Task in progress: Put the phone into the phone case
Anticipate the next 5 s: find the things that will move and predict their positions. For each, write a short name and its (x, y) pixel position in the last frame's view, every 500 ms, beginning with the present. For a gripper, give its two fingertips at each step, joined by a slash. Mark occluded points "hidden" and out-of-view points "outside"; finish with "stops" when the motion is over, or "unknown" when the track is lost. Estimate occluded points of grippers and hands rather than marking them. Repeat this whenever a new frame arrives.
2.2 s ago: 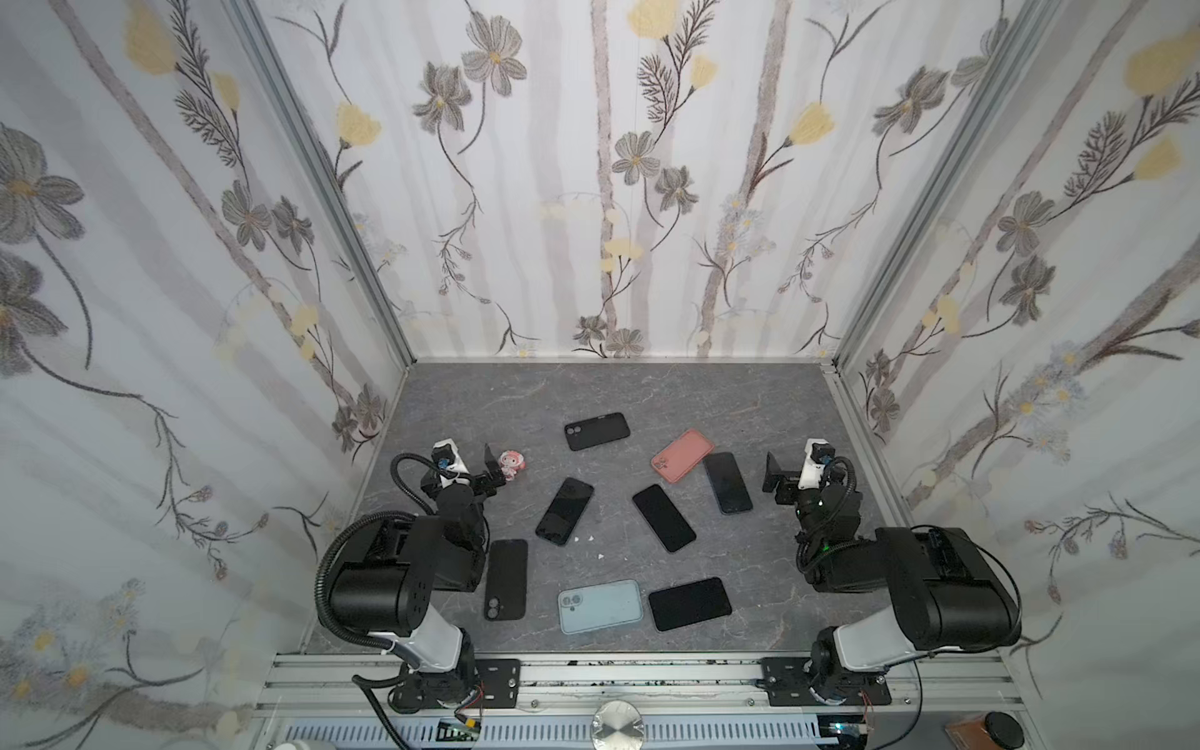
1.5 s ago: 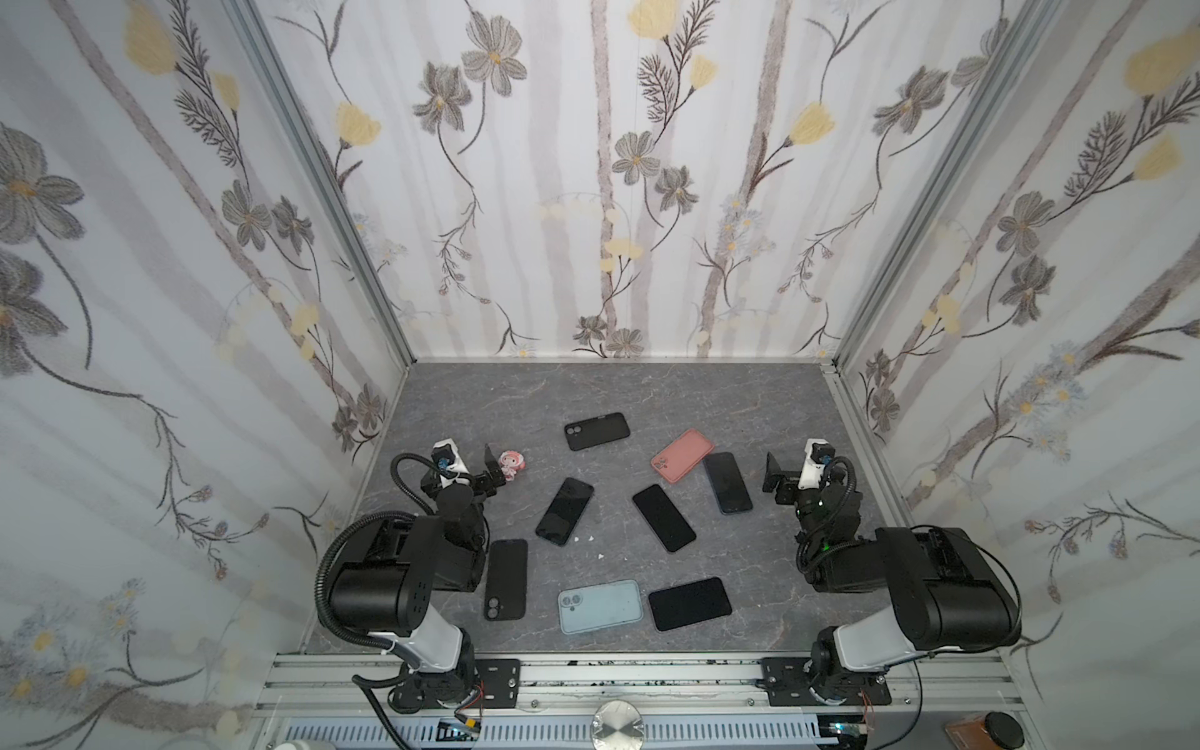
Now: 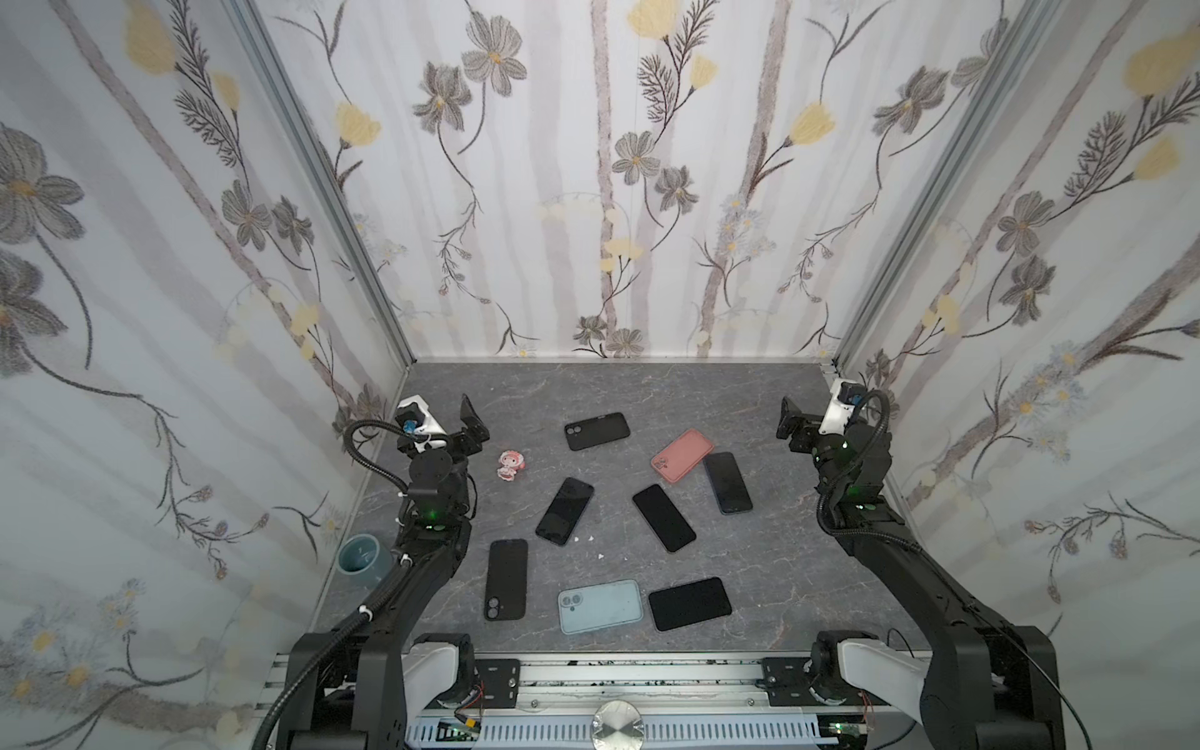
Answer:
black smartphone: (664, 517) (664, 517) (664, 517) (664, 517) (663, 519) (660, 520) (656, 521) (654, 521) (658, 520) (655, 510) (638, 492)
left gripper: (420, 397)/(465, 394) (493, 420)/(526, 420) (565, 477)/(584, 490) (561, 495)/(576, 509) (559, 501)/(571, 516) (559, 502)/(570, 517) (559, 502)/(570, 517) (559, 501)/(571, 516) (570, 483)/(581, 502) (591, 458)/(599, 483) (607, 450)/(607, 472)
right gripper: (784, 396)/(829, 397) (724, 443)/(755, 435) (672, 503)/(690, 484) (658, 522)/(682, 505) (650, 532)/(680, 517) (646, 534)/(678, 519) (645, 534)/(677, 519) (645, 534)/(675, 519) (650, 535)/(680, 519) (653, 532)/(682, 515) (644, 526)/(673, 507)

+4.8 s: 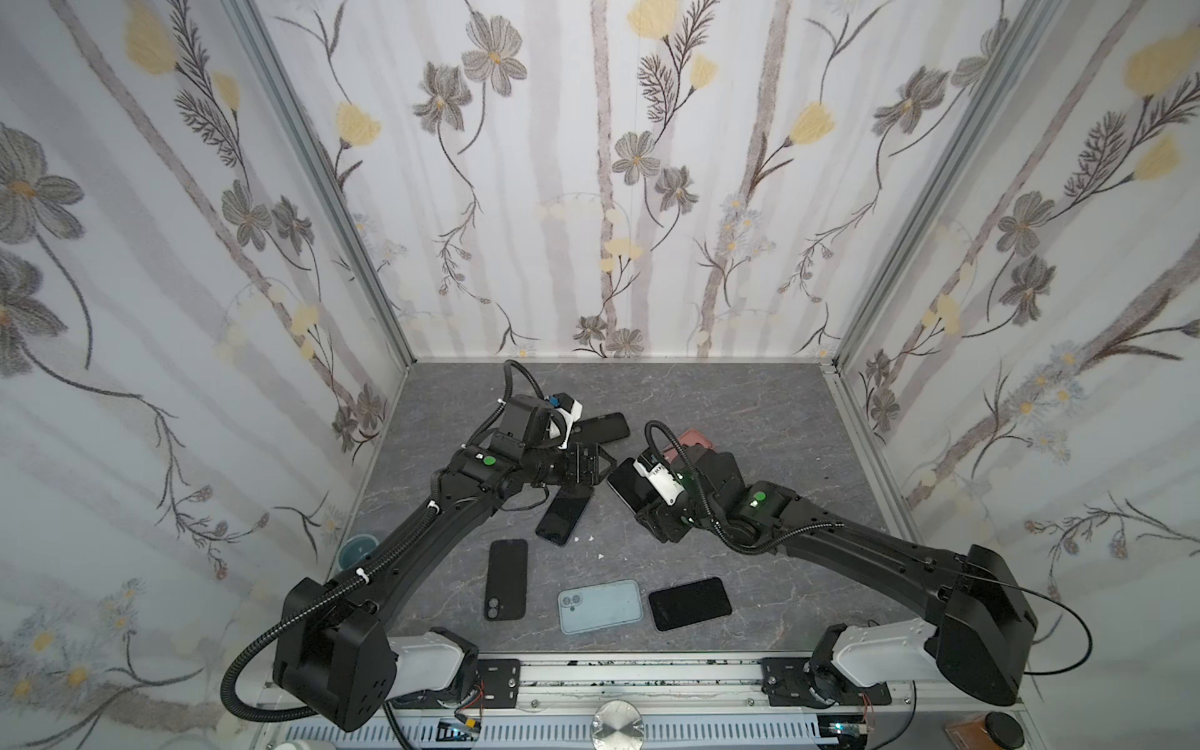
black smartphone: (643, 495) (630, 487) (629, 487) (626, 482) (609, 439) (593, 381) (597, 354) (609, 361) (616, 369) stops
left gripper: (604, 448)/(607, 472) (611, 452)/(607, 471) (613, 459)/(607, 469) (612, 458)/(607, 465) (589, 426)/(587, 434) (561, 378)/(561, 387) (563, 355)/(563, 363) (573, 361)/(573, 369) stops
right gripper: (645, 527)/(675, 508) (641, 525)/(669, 504) (641, 525)/(669, 504) (636, 518)/(669, 499) (652, 467)/(691, 453) (707, 386)/(739, 378) (719, 363)/(729, 350) (681, 370)/(688, 349) (660, 378)/(669, 359) (653, 375)/(660, 369) (654, 373)/(660, 369)

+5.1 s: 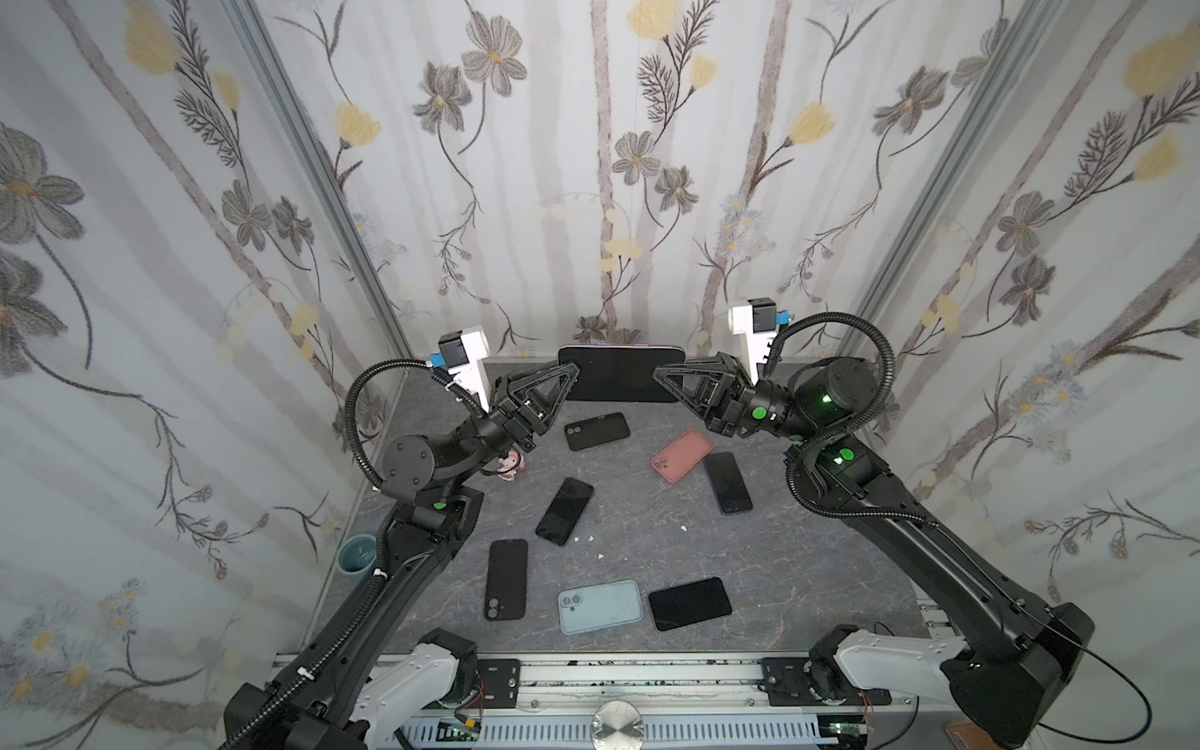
black smartphone: (621, 373) (647, 356) (722, 354) (739, 370) (749, 383) (750, 386) (738, 394) (705, 429) (678, 474) (659, 487) (654, 492)
pink phone case: (681, 456) (681, 456) (681, 456) (681, 456) (681, 456) (682, 456) (679, 475) (656, 495) (652, 508) stops
left gripper: (576, 366)/(576, 373) (540, 349)/(557, 366) (559, 360)/(576, 358) (622, 410)/(634, 417) (672, 453)/(674, 472) (672, 461)/(673, 478) (660, 473)/(664, 483) (636, 491)/(638, 502) (624, 495)/(625, 509) (620, 496)/(619, 511) (615, 493)/(613, 508)
right gripper: (654, 373)/(660, 369) (677, 358)/(682, 356) (757, 369)/(761, 362) (757, 375)/(763, 370) (766, 389)/(770, 382) (767, 390)/(771, 382) (753, 397)/(757, 390) (721, 428)/(725, 422) (694, 471)/(697, 464) (678, 483)/(680, 475) (673, 488)/(675, 481)

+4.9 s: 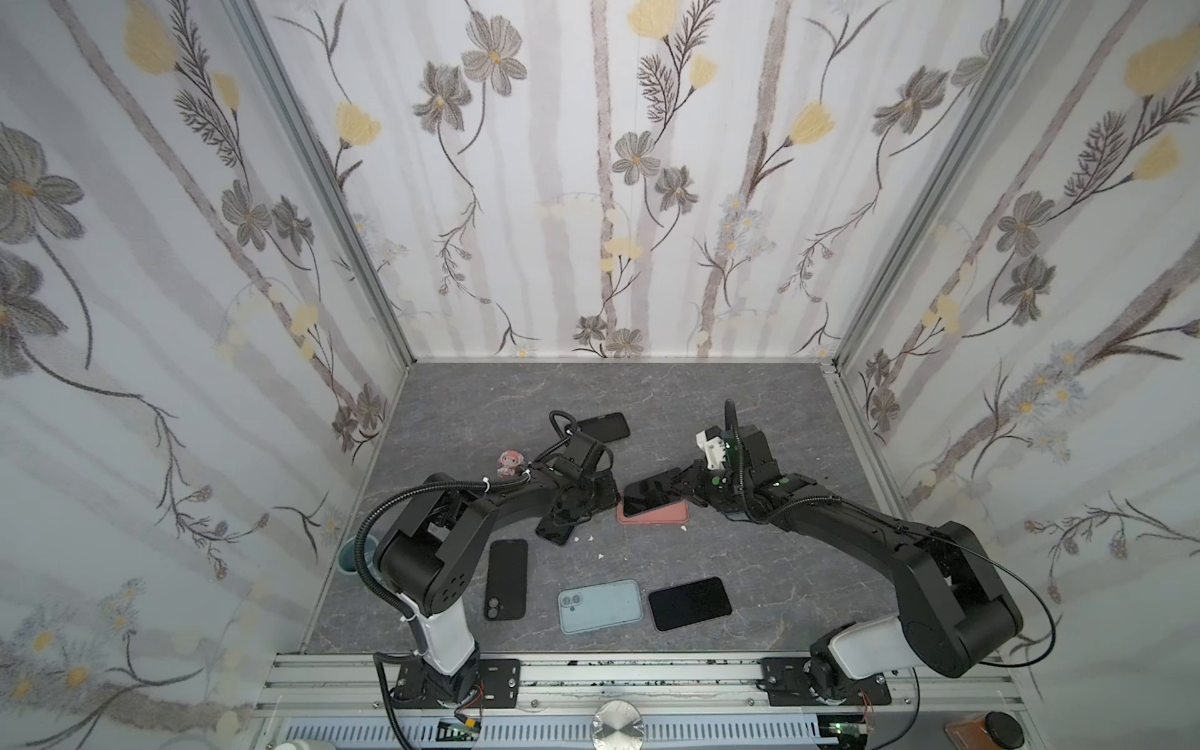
right gripper: (673, 487)/(675, 480) (671, 491)/(673, 484) (673, 494)/(675, 487) (673, 497)/(675, 489) (672, 495)/(674, 488) (670, 492)/(672, 484) (669, 493)/(671, 485) (673, 502)/(675, 493) (682, 506)/(684, 493) stops

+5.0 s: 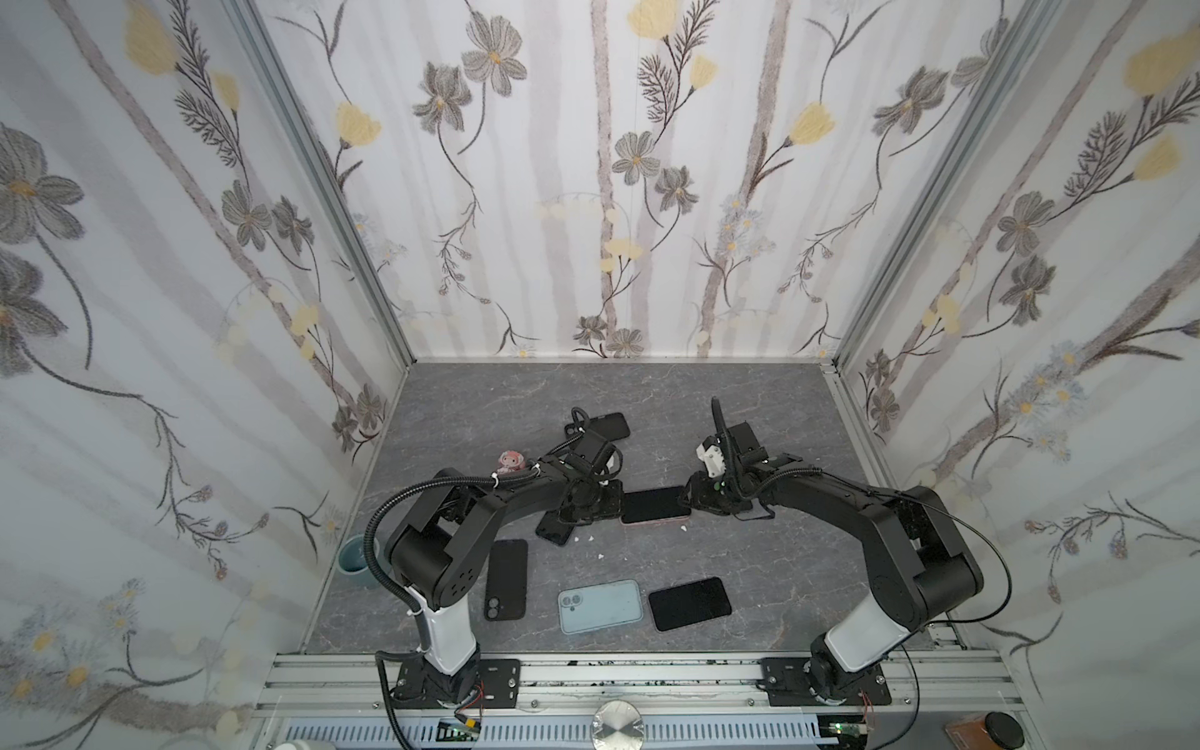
right gripper: (688, 504)/(690, 493) (690, 504)/(690, 493) (688, 506)/(689, 494) (686, 508)/(688, 495) (686, 509)/(688, 496) (686, 506)/(688, 494) (686, 497)/(688, 485) (685, 508)/(687, 497) (675, 532)/(679, 521) (666, 536)/(669, 525) (671, 525)/(673, 512)

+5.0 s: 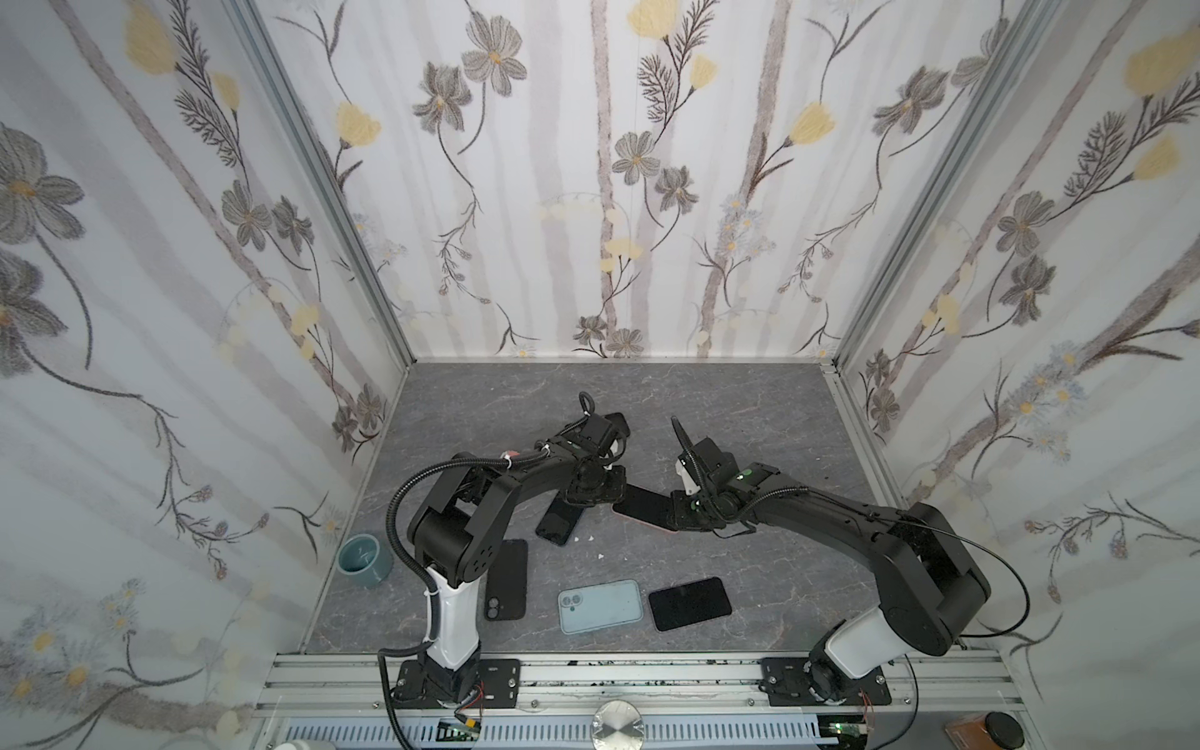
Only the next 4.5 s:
left gripper: (624, 486)/(621, 501) (625, 485)/(622, 500) (626, 484)/(623, 499) (626, 484)/(623, 499) (626, 475)/(623, 491) (620, 455)/(615, 474) (609, 442)/(600, 470) (602, 442)/(590, 478) (597, 456)/(581, 503) (594, 467)/(575, 517)
right gripper: (671, 525)/(673, 512) (673, 518)/(675, 505) (675, 512)/(677, 499) (672, 510)/(674, 497) (666, 501)/(668, 487) (654, 490)/(663, 487) (640, 493)/(665, 509) (637, 499)/(667, 517) stops

